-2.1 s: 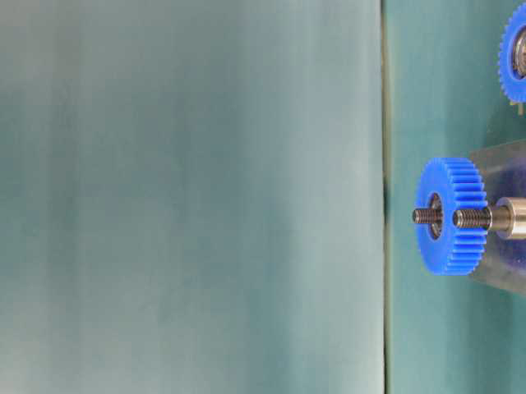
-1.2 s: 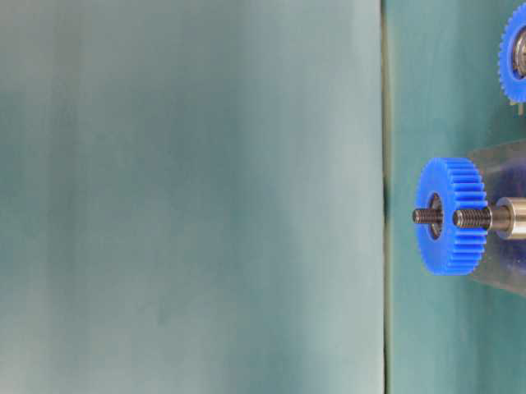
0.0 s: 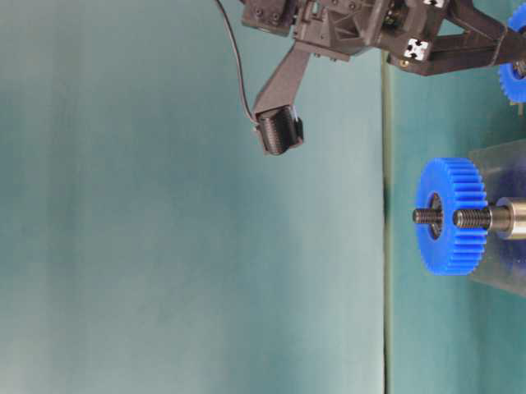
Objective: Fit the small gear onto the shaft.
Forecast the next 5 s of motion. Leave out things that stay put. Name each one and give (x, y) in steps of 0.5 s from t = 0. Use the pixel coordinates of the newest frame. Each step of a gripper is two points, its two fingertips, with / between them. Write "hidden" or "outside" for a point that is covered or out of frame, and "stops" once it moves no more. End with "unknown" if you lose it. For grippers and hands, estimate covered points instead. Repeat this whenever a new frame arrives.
small blue gear: (524, 53) (524, 53) (512, 60) (427, 199) (456, 216) (453, 216) (453, 216) (484, 218) stops
black robot gripper: (524, 49)/(520, 48) (524, 52)/(523, 52) (510, 55)/(505, 55) (414, 193)/(410, 191) (444, 214)/(439, 212) (441, 214)/(437, 212) (437, 213)/(430, 210) (451, 222)/(437, 214) (428, 236)/(423, 233) (459, 210)/(454, 208) (479, 172)/(474, 172)

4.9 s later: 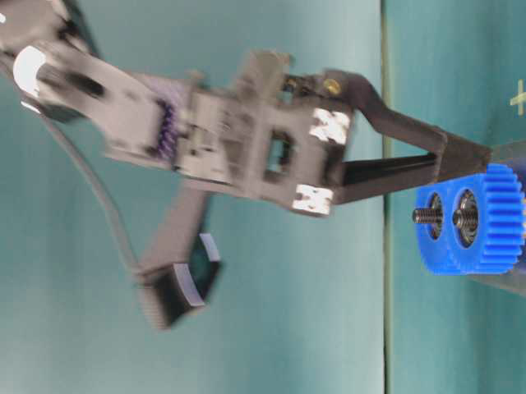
black robot gripper: (490, 158)/(485, 158) (439, 223)/(434, 221) (443, 191)/(439, 190) (454, 155)/(450, 155) (490, 105)/(486, 105) (495, 74)/(490, 74) (391, 95)/(388, 92) (343, 46)/(341, 44) (335, 41)/(334, 38) (341, 36)/(340, 34) (340, 37)/(339, 34)

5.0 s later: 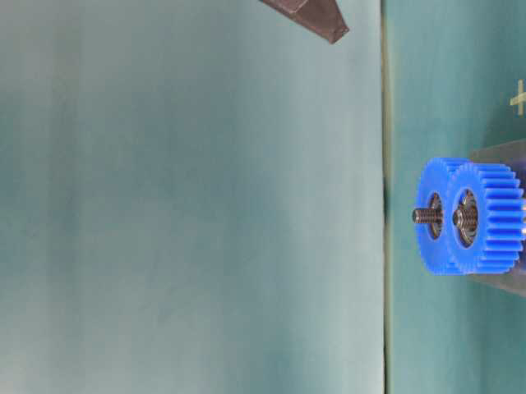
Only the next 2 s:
black robot gripper: (340, 37)/(339, 34) (344, 34)/(343, 32) (349, 30)/(348, 28) (362, 21)/(360, 18) (374, 12)/(372, 9)

